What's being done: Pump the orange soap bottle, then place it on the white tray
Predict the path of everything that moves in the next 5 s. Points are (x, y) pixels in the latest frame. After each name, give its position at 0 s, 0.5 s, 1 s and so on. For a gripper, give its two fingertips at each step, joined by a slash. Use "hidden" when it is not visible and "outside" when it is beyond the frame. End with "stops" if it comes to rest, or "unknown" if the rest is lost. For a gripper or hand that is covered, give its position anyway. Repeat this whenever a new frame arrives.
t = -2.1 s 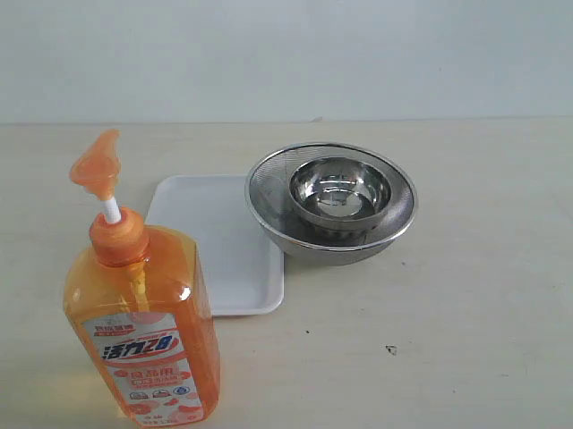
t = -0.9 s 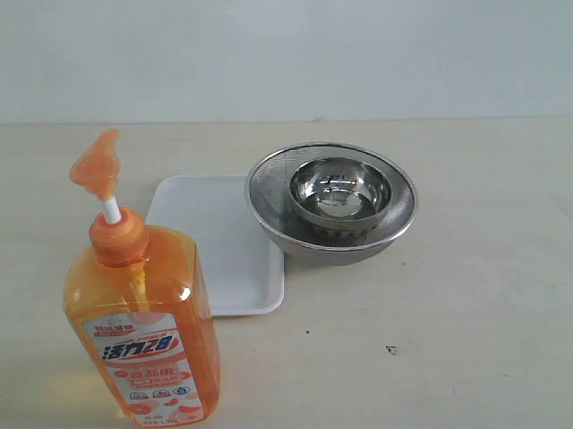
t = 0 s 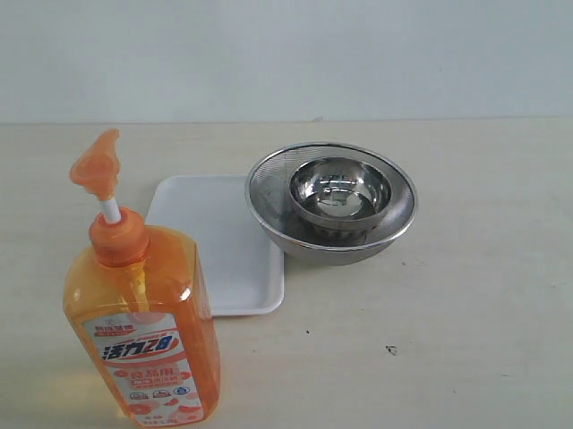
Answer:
orange soap pump bottle: (141, 306) (141, 306) (141, 306) (141, 306) (141, 306) (141, 306) (137, 304) (132, 303) (132, 303) (129, 302) (124, 300)
robot's right gripper: outside (401, 208)/(401, 208) (331, 303)/(331, 303) (291, 311)/(291, 311) (278, 327)/(283, 287) (260, 360)/(274, 281) (195, 338)/(217, 249) (186, 365)/(197, 267) (140, 384)/(163, 275) (115, 357)/(144, 250) (112, 364)/(135, 295)

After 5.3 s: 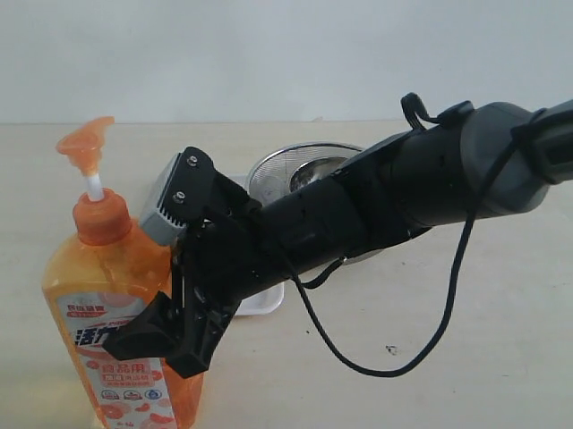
orange soap pump bottle: (121, 299) (121, 299) (124, 301) (128, 297) (131, 293) (133, 291) (131, 297) (129, 301) stops
robot's left gripper: outside outside outside outside outside outside outside (65, 7)/(68, 10) (120, 83)/(121, 85) (105, 134)/(106, 137) (70, 139)/(71, 143)
robot's right gripper: (115, 351)/(140, 287) (115, 351)/(140, 287) (122, 352)/(139, 283) (127, 315)/(144, 244) (127, 327)/(142, 255) (133, 338)/(146, 267) (129, 349)/(142, 278) (128, 351)/(141, 280) stops

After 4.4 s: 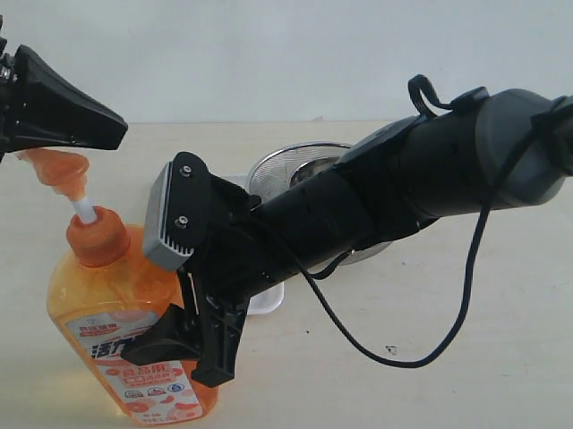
orange soap pump bottle: (129, 302) (129, 303) (129, 303) (129, 304) (129, 304) (129, 304) (129, 303) (129, 303) (275, 152) (417, 12) (466, 50)
robot's left gripper: (117, 131)/(119, 134) (73, 137)/(74, 140) (61, 156)/(63, 159) (32, 173)/(34, 176) (16, 195)/(17, 198) (18, 201)/(20, 205) (20, 199)/(21, 203) (26, 177)/(27, 181) outside outside (134, 9)/(137, 10)
robot's right gripper: (129, 354)/(141, 282) (129, 354)/(141, 282) (129, 354)/(141, 282) (129, 355)/(141, 283) (129, 355)/(141, 283) (129, 355)/(140, 283) (129, 354)/(141, 282) (129, 354)/(141, 282) (137, 213)/(163, 140) outside (461, 17)/outside

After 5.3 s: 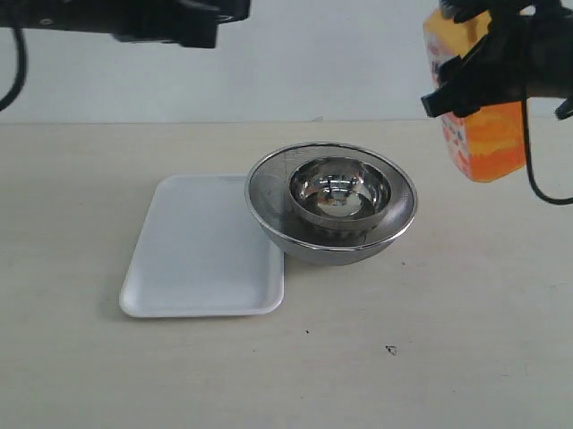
orange soap pump bottle: (473, 85) (448, 119) (440, 129) (433, 137) (427, 137) stops
robot's left gripper: outside outside outside outside outside outside (392, 2)/(395, 4) outside outside (389, 8)/(393, 10) (385, 16)/(388, 18)
robot's right gripper: (445, 81)/(501, 50) (420, 114)/(471, 88) (412, 135)/(460, 111) (405, 139)/(451, 114) (399, 141)/(444, 115) (393, 147)/(436, 118) (398, 151)/(440, 121) stops

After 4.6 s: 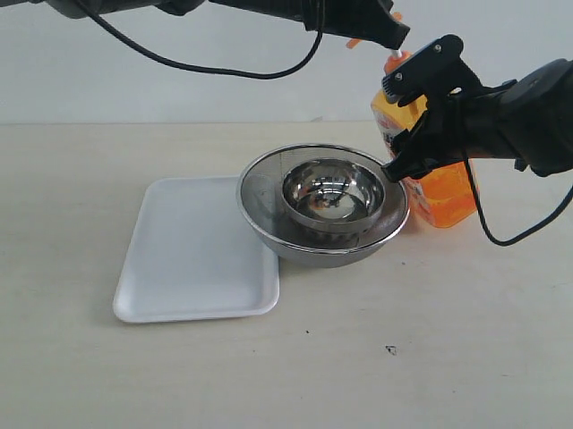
robot's left gripper: (385, 11)/(388, 13) (386, 19)/(389, 21) (386, 26)/(389, 28) (386, 26)/(389, 28) (387, 30)/(390, 32) (387, 30)/(390, 32) (384, 13)/(387, 16) outside (385, 17)/(388, 19) (391, 26)/(394, 28) (392, 28)/(395, 30)

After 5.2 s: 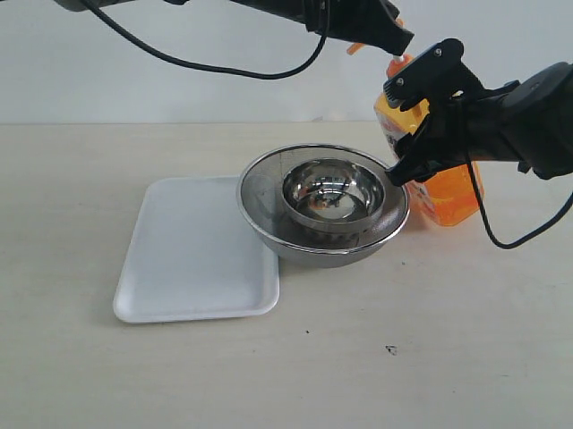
orange soap pump bottle: (427, 139) (427, 139) (429, 140) (429, 140) (427, 140) (424, 140) (410, 108) (336, 32) (236, 86) (150, 138) (159, 162)
robot's left gripper: (392, 28)/(395, 30) (392, 28)/(395, 30) (393, 34)/(396, 36) (393, 34)/(396, 36) (393, 34)/(396, 36) outside outside outside outside outside outside
robot's right gripper: (398, 155)/(439, 124) (398, 155)/(439, 124) (400, 154)/(441, 123) (400, 154)/(441, 122) (400, 154)/(441, 122) (397, 156)/(438, 125) (409, 113)/(455, 78) outside (128, 63)/(191, 34) (119, 141)/(174, 113) (129, 164)/(180, 135)

